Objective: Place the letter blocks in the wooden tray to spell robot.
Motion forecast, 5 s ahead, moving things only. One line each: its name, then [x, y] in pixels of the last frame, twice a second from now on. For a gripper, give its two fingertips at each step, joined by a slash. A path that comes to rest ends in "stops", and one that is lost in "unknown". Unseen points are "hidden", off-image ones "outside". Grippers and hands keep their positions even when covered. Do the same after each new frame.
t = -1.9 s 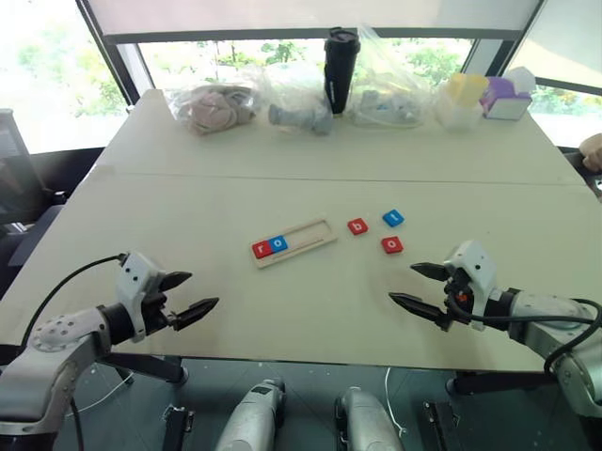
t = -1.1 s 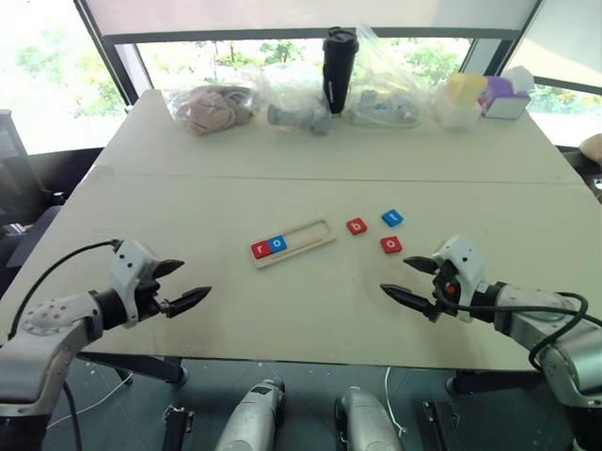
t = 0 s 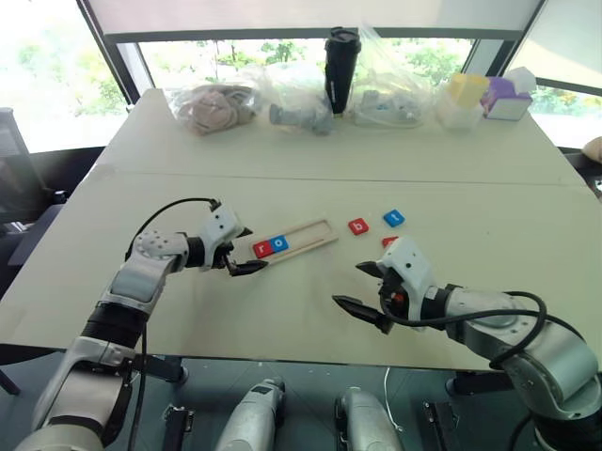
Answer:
wooden tray: [294, 242] [293, 242] [299, 243] [298, 262] [298, 270] [293, 270] stops
red letter r block: [262, 249] [262, 249] [269, 250] [267, 261] [266, 266] [261, 267] stops
blue letter o block: [278, 243] [277, 243] [286, 244] [285, 260] [285, 266] [279, 267] stops
red letter b block: [357, 225] [357, 225] [357, 225] [357, 225] [357, 225] [350, 224] [348, 224] [354, 220] [387, 247] [389, 269] [385, 276]
blue letter t block: [393, 218] [393, 218] [393, 218] [393, 218] [392, 217] [385, 215] hidden hidden [381, 214] stops
left gripper: [253, 232]/[269, 263] [263, 237]/[277, 269] [266, 239]/[278, 268] [268, 249]/[270, 281] [268, 250]/[266, 286] [244, 242]/[249, 279] [228, 241]/[246, 274] [228, 238]/[251, 271] [246, 238]/[266, 275] [254, 242]/[273, 278] [253, 248]/[268, 286]
right gripper: [355, 266]/[331, 297] [357, 265]/[334, 295] [363, 258]/[340, 289] [379, 260]/[354, 291] [385, 262]/[360, 291] [376, 235]/[350, 256] [360, 216]/[334, 230] [358, 214]/[337, 222] [392, 243]/[374, 244] [397, 266]/[379, 265] [407, 260]/[379, 262]

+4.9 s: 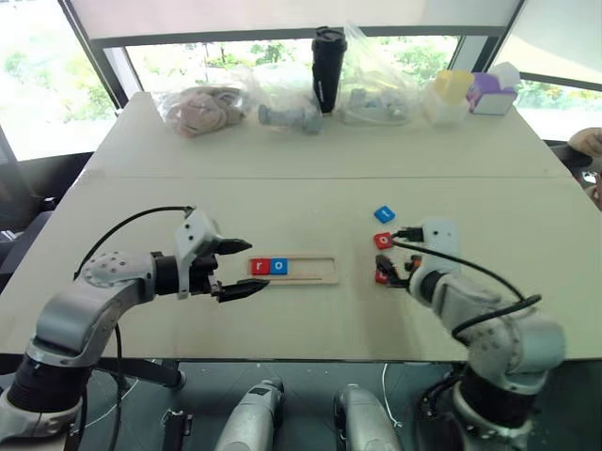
red letter b block: [385, 276] [385, 274] [385, 275] [384, 274] [342, 265] [307, 265] [297, 266] [292, 267] stops
left gripper: [253, 245]/[270, 282] [253, 259]/[262, 304] [259, 257]/[267, 304] [258, 256]/[266, 302] [231, 253]/[244, 295] [215, 252]/[230, 291] [218, 251]/[235, 290] [221, 250]/[238, 289] [222, 248]/[239, 287] stops
right gripper: [408, 261]/[377, 256] [401, 253]/[384, 285] [393, 254]/[381, 288] [385, 260]/[378, 284] [340, 255]/[337, 274] [304, 254]/[305, 274] [294, 256]/[295, 275] [286, 252]/[287, 274] [285, 240]/[285, 270] [284, 229]/[283, 266] [297, 224]/[294, 263]

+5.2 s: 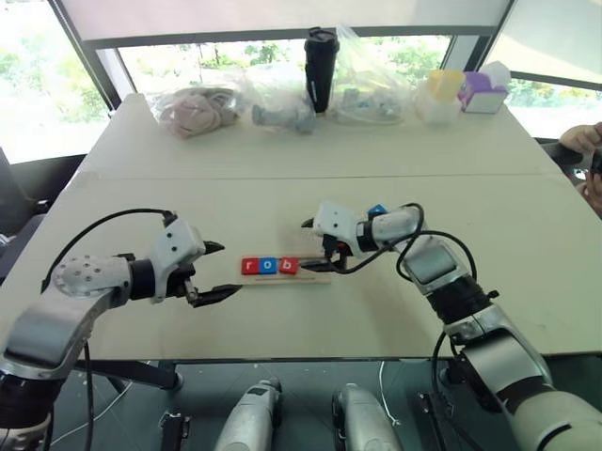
red letter o block: hidden hidden hidden hidden [379, 239] [379, 238] [382, 243] [377, 267] stops
left gripper: [225, 247]/[243, 286] [226, 246]/[244, 285] [227, 245]/[244, 284] [231, 246]/[248, 285] [236, 248]/[252, 288] [236, 248]/[252, 288] [238, 247]/[254, 287] [245, 246]/[260, 286] [247, 249]/[259, 290] [252, 252]/[261, 297] [251, 256]/[262, 300]
right gripper: [301, 225]/[298, 265] [296, 227]/[293, 266] [304, 223]/[301, 261] [346, 214]/[329, 240] [381, 225]/[352, 236] [386, 234]/[361, 241] [392, 241]/[372, 243] [389, 253]/[366, 258] [399, 221]/[371, 245] [382, 247]/[378, 281] [375, 260]/[373, 279]

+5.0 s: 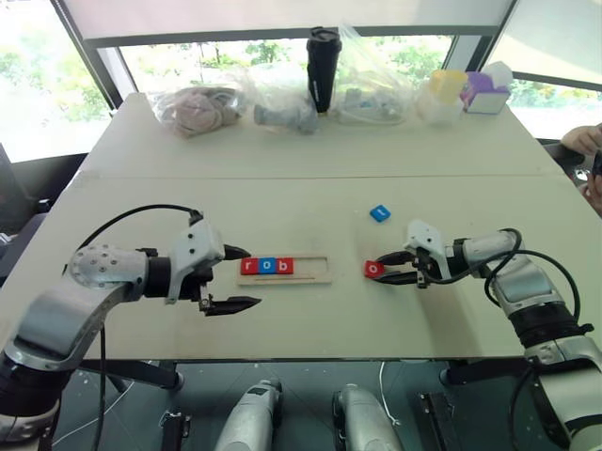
red letter o block: [374, 269] [339, 254] [306, 263] stops
blue letter t block: [380, 213] [377, 212] [378, 212] [378, 212] hidden hidden [376, 212] [378, 212] hidden hidden [385, 266]
left gripper: [251, 256]/[262, 300] [239, 254]/[252, 298] [232, 252]/[247, 294] [232, 254]/[249, 294] [233, 253]/[250, 293] [234, 253]/[251, 293] [237, 245]/[255, 286] [243, 219]/[261, 261] [248, 222]/[266, 262] stops
right gripper: [375, 260]/[373, 279] [340, 244]/[338, 264] [305, 253]/[307, 272] [300, 251]/[304, 272] [298, 237]/[302, 269] [321, 209]/[315, 241] [383, 202]/[361, 215] [383, 209]/[361, 219] [388, 237]/[368, 241] [398, 249]/[376, 249] [405, 232]/[383, 245]

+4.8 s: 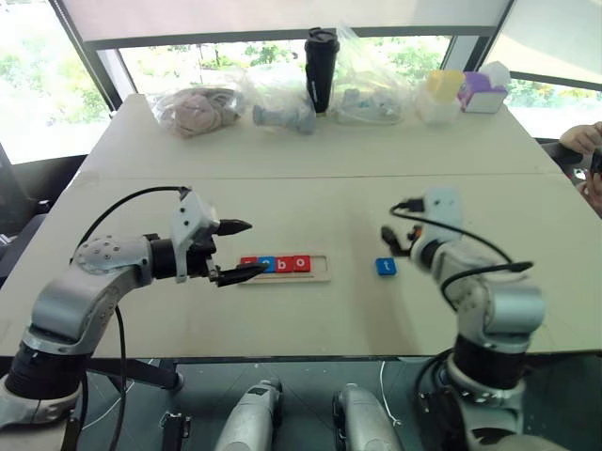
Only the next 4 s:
blue letter t block: [386, 266] [384, 266] [384, 267] [352, 260] [327, 259] [322, 262] stops
left gripper: [253, 226]/[270, 265] [251, 220]/[264, 263] [250, 224]/[262, 268] [246, 231]/[260, 273] [245, 237]/[261, 278] [246, 240]/[262, 281] [246, 240]/[262, 281] [245, 240]/[262, 280] [241, 240]/[259, 279]
right gripper: [414, 229]/[383, 228] [391, 236]/[383, 270] [387, 252]/[383, 275] [352, 251]/[351, 270] [327, 249]/[328, 268] [320, 253]/[322, 271] [318, 240]/[318, 261] [319, 218]/[314, 243] [332, 202]/[324, 229]

